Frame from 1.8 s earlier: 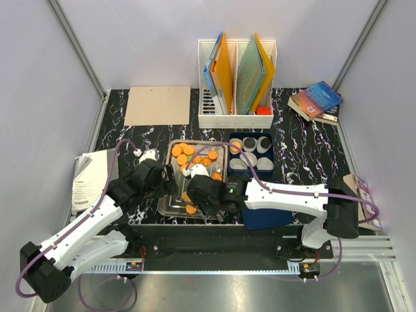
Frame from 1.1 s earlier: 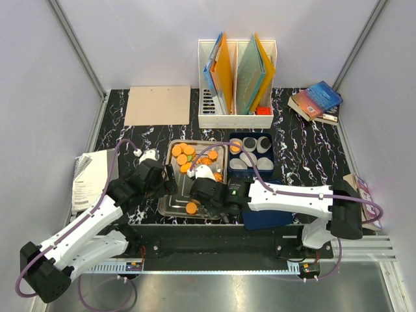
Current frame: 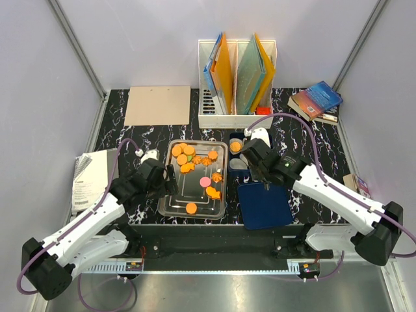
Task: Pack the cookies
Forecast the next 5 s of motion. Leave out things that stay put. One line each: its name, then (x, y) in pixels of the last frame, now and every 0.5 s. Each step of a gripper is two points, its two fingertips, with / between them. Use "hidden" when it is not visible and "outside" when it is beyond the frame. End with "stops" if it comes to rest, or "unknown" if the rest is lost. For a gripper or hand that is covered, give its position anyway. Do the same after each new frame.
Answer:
round pink cookie: (205, 182) (205, 182) (205, 182) (205, 182) (205, 182) (205, 182) hidden hidden hidden (222, 161) (233, 162)
thin black tongs: (257, 172) (256, 170) (256, 170) (253, 169) (223, 190) (215, 196) (215, 197) (215, 197) (224, 188) (237, 179) (246, 178)
robot's right gripper: (256, 170)/(262, 168) (256, 170)/(262, 168) (253, 171)/(263, 169) (252, 171)/(262, 169) (222, 194)/(230, 188) (216, 202)/(227, 195) (216, 204)/(225, 198) (217, 203)/(223, 198) (221, 192)/(227, 188) (248, 177)/(255, 174) (251, 181)/(257, 179)

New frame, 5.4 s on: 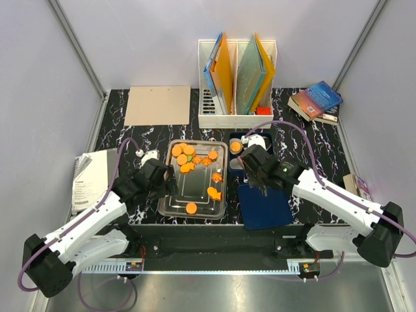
thin black tongs: (252, 177) (249, 177) (259, 171) (278, 161) (294, 154) (303, 150) stops
robot's left gripper: (154, 192)/(176, 188) (154, 192)/(176, 188) (154, 192)/(176, 188) (154, 192)/(176, 188) (154, 192)/(176, 188) (154, 190)/(176, 186) (155, 190)/(177, 186) (186, 189)/(205, 189) (224, 189)/(245, 189) (231, 193)/(243, 192) (232, 198)/(241, 197)
robot's right gripper: (251, 179)/(258, 176) (246, 179)/(255, 175) (248, 174)/(259, 171) (274, 165)/(283, 164) (293, 163)/(301, 166) (293, 162)/(299, 166) (292, 152)/(305, 163) (276, 158)/(289, 168) (281, 162)/(294, 171) (279, 166)/(293, 175) (278, 168)/(292, 177)

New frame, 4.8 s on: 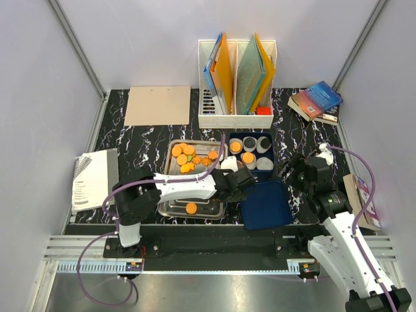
blue tin lid: (265, 205) (265, 205) (265, 206) (259, 206) (252, 200) (247, 182) (248, 172) (247, 172) (255, 166) hidden hidden
robot's left gripper: (231, 197)/(241, 196) (236, 198)/(242, 197) (239, 198)/(239, 198) (229, 200)/(229, 200) (228, 189)/(228, 189) (218, 168)/(218, 168) (222, 160)/(222, 160) (215, 155)/(220, 154) (181, 142)/(202, 135) (180, 146)/(200, 138) (173, 142)/(192, 133)
robot's right gripper: (278, 167)/(292, 176) (277, 169)/(291, 177) (278, 169)/(291, 177) (278, 168)/(292, 176) (273, 159)/(287, 165) (262, 172)/(275, 175) (254, 168)/(263, 170) (256, 167)/(257, 168) (263, 161)/(264, 161) (275, 120)/(276, 120) (268, 84)/(269, 83)

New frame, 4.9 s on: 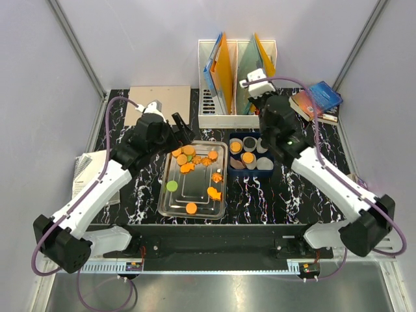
blue tin lid: hidden (222, 127) (224, 129) (226, 132) (228, 134) (230, 135) (232, 134) (234, 132) (226, 124) (213, 116) (210, 127)
robot's left gripper: (175, 143)/(194, 134) (173, 136)/(189, 125) (187, 136)/(198, 127) (200, 134)/(205, 125) (209, 130)/(212, 124) (215, 130)/(216, 127) (215, 130)/(216, 128) (218, 127)/(219, 126) (212, 109)/(212, 107) (195, 101)/(195, 100) (200, 126)/(200, 125)
robot's right gripper: (272, 87)/(273, 87) (227, 115)/(227, 114) (223, 135)/(223, 134) (225, 135)/(225, 135) (223, 137)/(224, 136) (223, 138)/(223, 137) (223, 139)/(224, 136) (227, 139)/(231, 132) (245, 142)/(252, 134) (274, 147)/(288, 141) (285, 146)/(300, 146)

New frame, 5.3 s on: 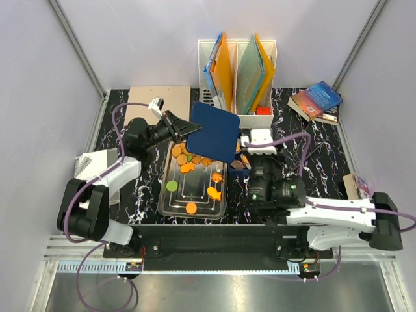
blue tin lid: (213, 132) (211, 131) (219, 138) (227, 144) (231, 144) (235, 144) (237, 145) (237, 147) (237, 146) (236, 144) (237, 141)
robot's left gripper: (201, 126)/(201, 125) (199, 126)/(199, 125) (200, 129)/(200, 129) (215, 140)/(216, 139) (219, 138)/(219, 137) (224, 137)/(225, 136) (226, 140)/(227, 140) (221, 146)/(225, 144) (211, 154)/(220, 151) (212, 152)/(219, 149) (216, 151)/(224, 148)
robot's right gripper: (260, 134)/(277, 133) (257, 57)/(283, 56) (275, 95)/(290, 99) (269, 145)/(279, 151) (272, 148)/(280, 154) (272, 147)/(279, 154) (272, 147)/(279, 154) (272, 148)/(280, 155) (274, 152)/(282, 160) stops

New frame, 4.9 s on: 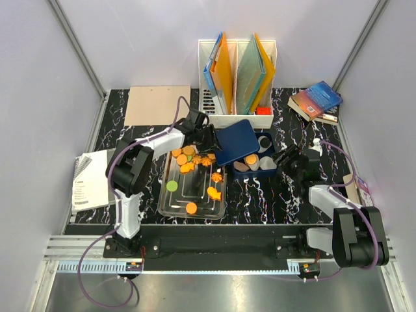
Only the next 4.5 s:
blue tin lid: (235, 142) (239, 141) (242, 140) (242, 140) (242, 140) (242, 140) (246, 140) stops
robot's left gripper: (214, 152)/(222, 149) (220, 147)/(228, 144) (216, 136)/(225, 134) (208, 136)/(219, 133) (213, 132)/(223, 127) (216, 140)/(225, 135) (222, 140)/(226, 137) (225, 142)/(228, 140) stops
robot's right gripper: (273, 155)/(281, 163) (272, 158)/(279, 165) (271, 157)/(279, 164) (270, 157)/(278, 164) (269, 156)/(277, 164) (268, 156)/(276, 163) (268, 156)/(275, 163) (268, 156)/(276, 163) (270, 145)/(281, 155) (268, 140)/(278, 149)

